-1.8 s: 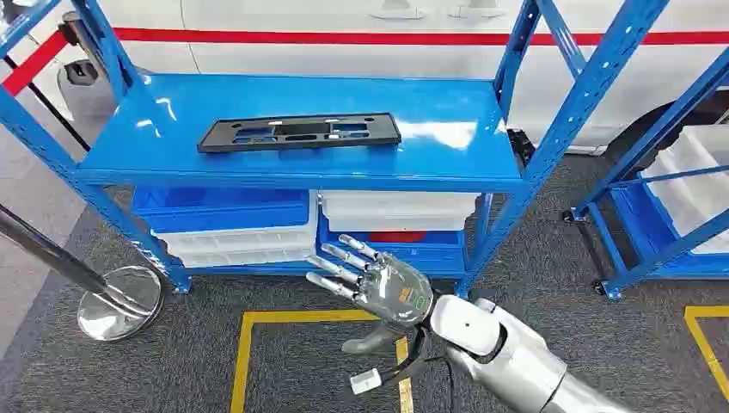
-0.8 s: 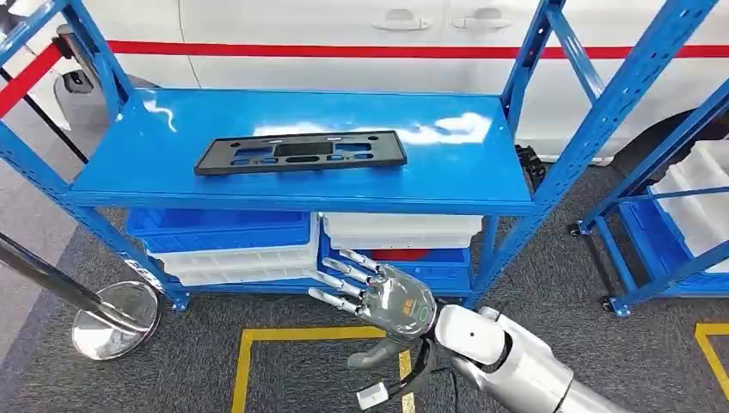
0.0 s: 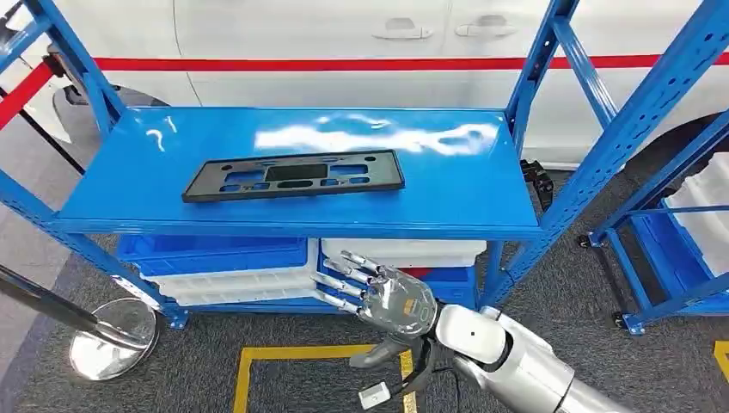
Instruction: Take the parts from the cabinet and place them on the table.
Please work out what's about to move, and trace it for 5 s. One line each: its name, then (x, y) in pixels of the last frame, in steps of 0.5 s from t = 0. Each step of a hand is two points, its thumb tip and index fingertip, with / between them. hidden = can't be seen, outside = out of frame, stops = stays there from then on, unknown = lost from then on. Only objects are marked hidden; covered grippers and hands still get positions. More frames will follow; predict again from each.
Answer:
black license plate holder: (295, 175) (301, 190) (308, 205) (314, 217) (313, 225) (335, 228) (338, 229) (341, 230) (332, 249) (331, 196) (332, 125)
right robot hand: (351, 362)/(313, 293) (349, 360)/(310, 290) (349, 358)/(309, 289) (352, 347)/(310, 282) (366, 323)/(327, 264) (378, 284)/(346, 227) (388, 260)/(369, 222) (399, 235)/(392, 218) (392, 240)/(388, 226) (385, 223)/(391, 209) (378, 201)/(397, 184)

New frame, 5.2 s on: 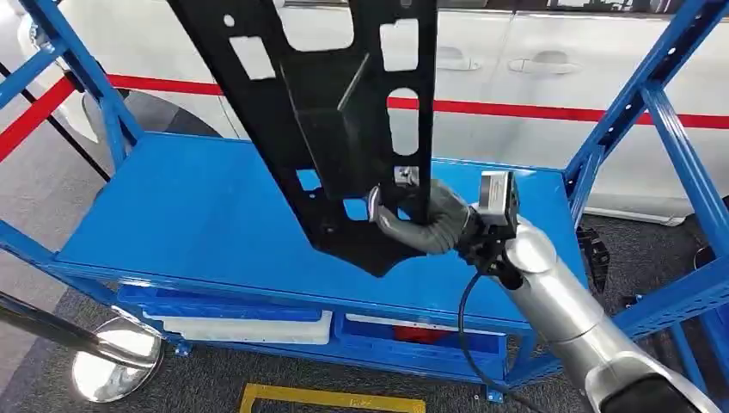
black license plate holder: (333, 97) (330, 183) (337, 192) (360, 148) (368, 135) (367, 126) (368, 124) (368, 121) (369, 117) (383, 149) (398, 181)
right robot hand: (375, 192)/(399, 175) (368, 274)/(392, 258) (376, 277)/(399, 262) (386, 241)/(411, 227) (393, 228)/(418, 217) (391, 224)/(416, 212) (393, 221)/(417, 208) (392, 219)/(417, 207) (392, 217)/(417, 205) (401, 250)/(428, 237) (410, 282)/(440, 268)

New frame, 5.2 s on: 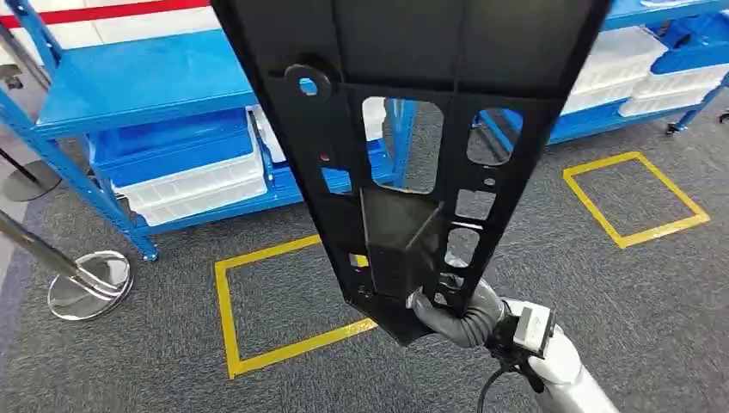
black license plate holder: (403, 194) (415, 218) (410, 236) (407, 233) (403, 246) (403, 253) (413, 252) (423, 251) (428, 252) (442, 259) (455, 258)
right robot hand: (413, 296)/(444, 281) (419, 320)/(449, 305) (419, 340)/(447, 322) (414, 335)/(442, 320) (417, 341)/(444, 328) (422, 345)/(449, 332) (426, 348)/(454, 335) (430, 351)/(459, 337) (437, 358)/(465, 343) (443, 367)/(471, 351) (448, 369)/(476, 354)

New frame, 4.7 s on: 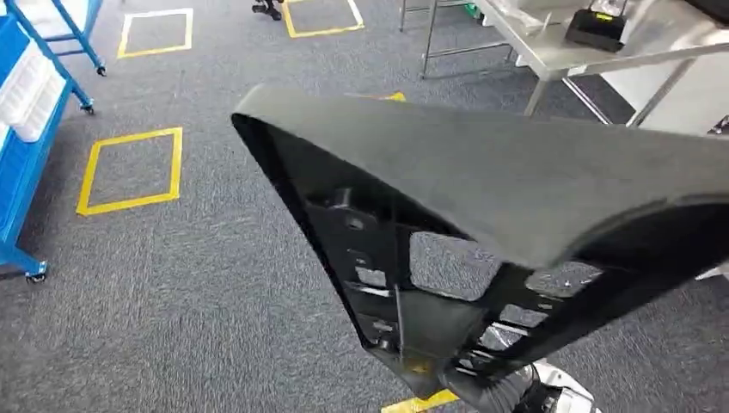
black license plate holder: (449, 260) (458, 257) (466, 253) (458, 261) (459, 262) (466, 256) (470, 248) (472, 241) (475, 233) stops

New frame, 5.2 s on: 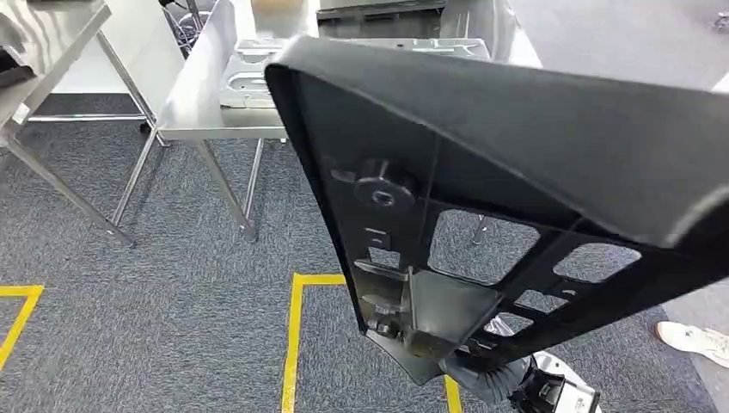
black license plate holder: (475, 235) (477, 234) (480, 233) (481, 232) (477, 232) (475, 231) (476, 229) (464, 231) (442, 235) stops
right robot hand: (443, 359)/(474, 342) (444, 359)/(474, 342) (444, 359)/(475, 341) (444, 358)/(475, 341) (443, 358)/(474, 340) (442, 357)/(472, 340) (441, 355)/(471, 338) (439, 351)/(469, 336) (434, 346)/(463, 334) stops

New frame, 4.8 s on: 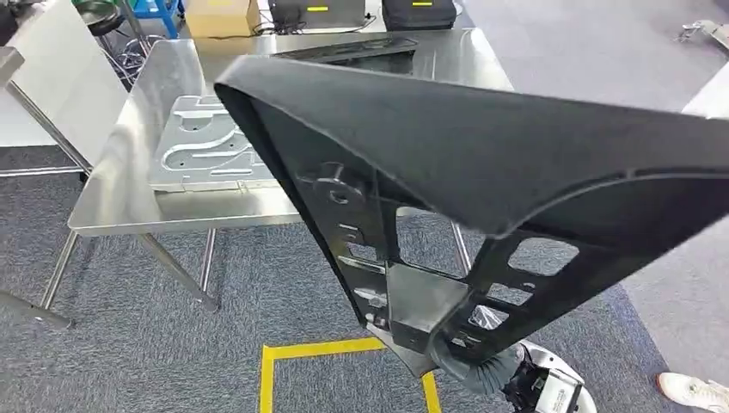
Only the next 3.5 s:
black license plate holder: (437, 233) (436, 237) (444, 232) (416, 234) (402, 146) (395, 133) (406, 193) (396, 196)
right robot hand: (434, 341)/(462, 330) (436, 345)/(465, 333) (436, 343)/(465, 332) (437, 335)/(465, 322) (467, 223)/(471, 201) (473, 189)/(465, 163) (458, 230)/(445, 189) (447, 235)/(435, 186)

